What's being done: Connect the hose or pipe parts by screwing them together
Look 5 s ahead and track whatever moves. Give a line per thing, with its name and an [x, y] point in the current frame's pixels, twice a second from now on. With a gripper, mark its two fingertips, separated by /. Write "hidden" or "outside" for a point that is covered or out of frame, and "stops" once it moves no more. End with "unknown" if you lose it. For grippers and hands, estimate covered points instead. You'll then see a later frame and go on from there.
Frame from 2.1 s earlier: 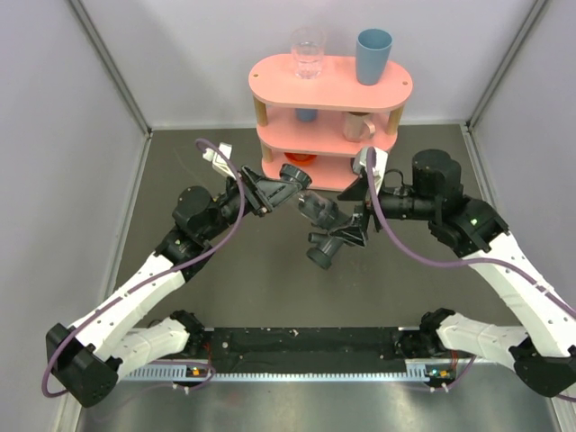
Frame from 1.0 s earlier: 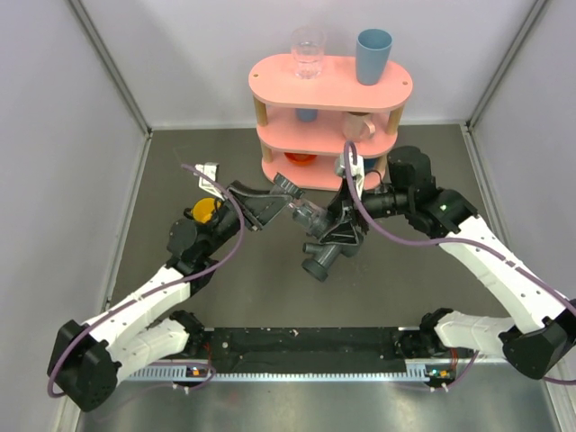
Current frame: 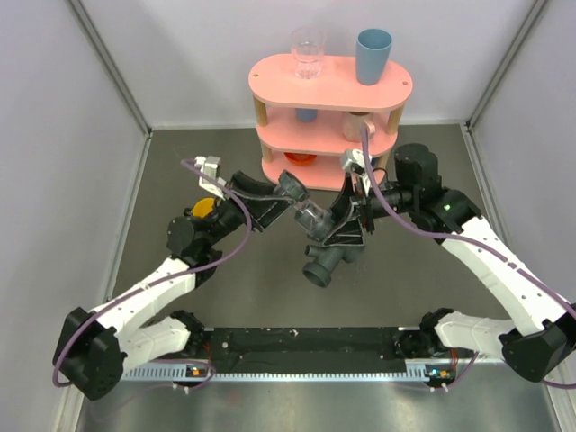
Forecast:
clear elbow pipe with gray collar: [301, 202] [313, 189] [314, 176] [303, 185] [299, 187] [295, 188] [295, 197] [294, 212] [292, 207] [294, 191] [289, 185]
gray tee pipe fitting: [334, 250] [342, 231] [349, 200] [354, 188] [356, 185] [352, 182] [349, 198] [343, 228] [340, 223] [343, 198] [341, 191]
robot's left gripper: [296, 189]/[296, 198] [283, 189]/[288, 195] [270, 180]/[275, 165] [276, 180]/[283, 165] [285, 189]/[290, 168] [290, 191]/[291, 174] [293, 192]/[296, 188] [296, 200]/[299, 220] [270, 163]/[290, 191] [263, 177]/[272, 168] [273, 196]/[280, 167]
robot's right gripper: [322, 239]/[320, 223] [330, 226]/[334, 208] [344, 197]/[351, 174] [341, 194]/[343, 173] [339, 188]/[340, 169] [334, 186]/[334, 167] [335, 203]/[335, 179] [333, 230]/[334, 205] [327, 233]/[328, 209] [332, 199]/[333, 177] [331, 186]/[330, 168]

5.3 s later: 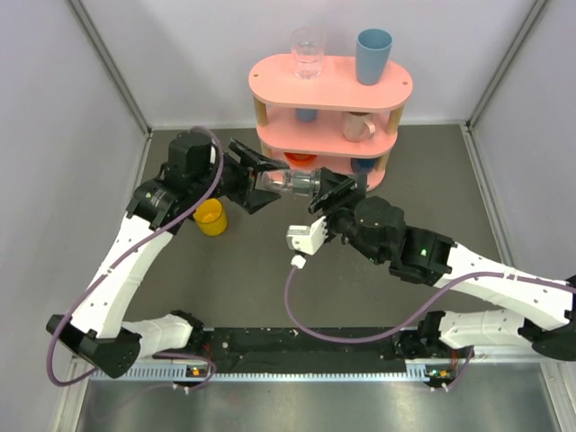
clear elbow pipe with gray collar: [286, 180] [285, 176] [288, 177] [290, 193] [298, 189] [297, 188] [291, 190] [287, 192] [287, 194] [288, 191] [288, 187]
gray tee pipe fitting: [339, 186] [334, 190] [330, 205] [333, 220] [346, 207] [347, 202] [342, 203] [337, 205] [334, 212] [331, 218] [330, 220]
robot's left gripper: [279, 193]/[285, 166] [284, 182]/[288, 163] [294, 174]/[294, 174] [292, 184]/[292, 182] [257, 173]/[266, 164] [268, 193]/[276, 170] [273, 199]/[281, 175] [279, 204]/[285, 183] [286, 202]/[287, 187] [282, 198]/[284, 184] [283, 195]/[284, 182]
robot's right gripper: [324, 189]/[322, 171] [319, 189]/[318, 170] [322, 193]/[330, 171] [322, 214]/[328, 193] [337, 208]/[342, 184] [334, 205]/[334, 184] [328, 205]/[326, 186] [322, 207]/[319, 189] [323, 213]/[321, 194] [314, 220]/[318, 199] [314, 216]/[320, 198]

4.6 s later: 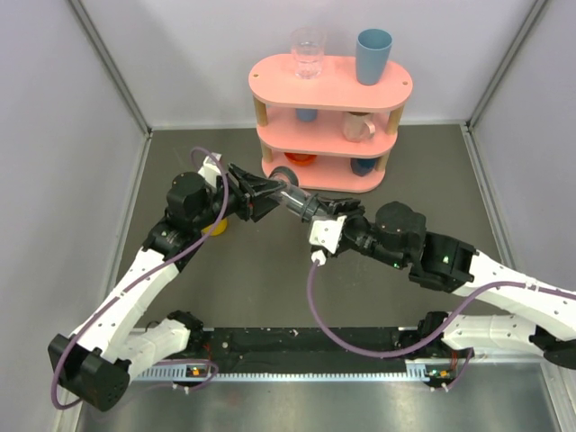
clear elbow pipe with gray collar: [288, 189] [287, 188] [286, 189] [284, 192] [283, 191] [284, 191] [285, 194] [300, 216] [297, 246] [307, 243] [317, 234]
gray tee pipe fitting: [329, 219] [330, 219] [330, 216] [327, 212] [326, 211] [325, 213] [324, 220] [337, 241] [336, 270] [341, 265] [348, 257]
robot's left gripper: [283, 196]/[284, 184] [282, 195]/[283, 182] [281, 199]/[282, 186] [279, 201]/[280, 187] [277, 201]/[279, 187] [278, 200]/[280, 188] [279, 200]/[281, 192] [272, 214]/[280, 197] [254, 213]/[269, 201] [255, 215]/[271, 202] [257, 210]/[275, 199]
robot's right gripper: [313, 220]/[318, 199] [314, 215]/[320, 198] [311, 224]/[320, 195] [309, 220]/[316, 193] [306, 215]/[312, 194] [307, 216]/[315, 194] [309, 217]/[318, 197] [321, 236]/[332, 220] [318, 260]/[327, 252] [324, 252]/[333, 248] [335, 240]/[357, 236]

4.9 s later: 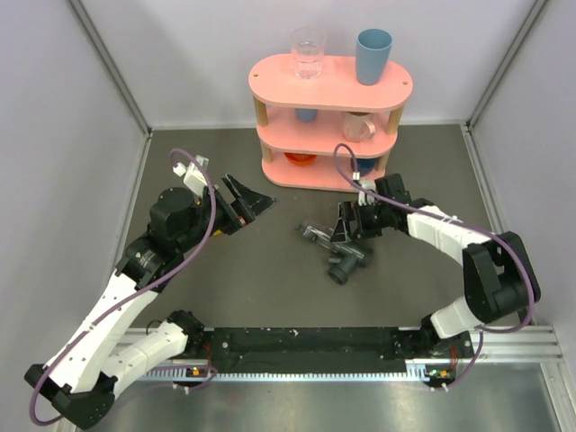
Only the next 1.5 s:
robot's left gripper: [257, 211]/[275, 199] [258, 201]/[278, 196] [237, 201]/[259, 201] [233, 204]/[256, 204]
robot's right gripper: [332, 240]/[353, 237] [361, 197]/[390, 191] [394, 223]/[419, 222] [400, 228]/[425, 234]

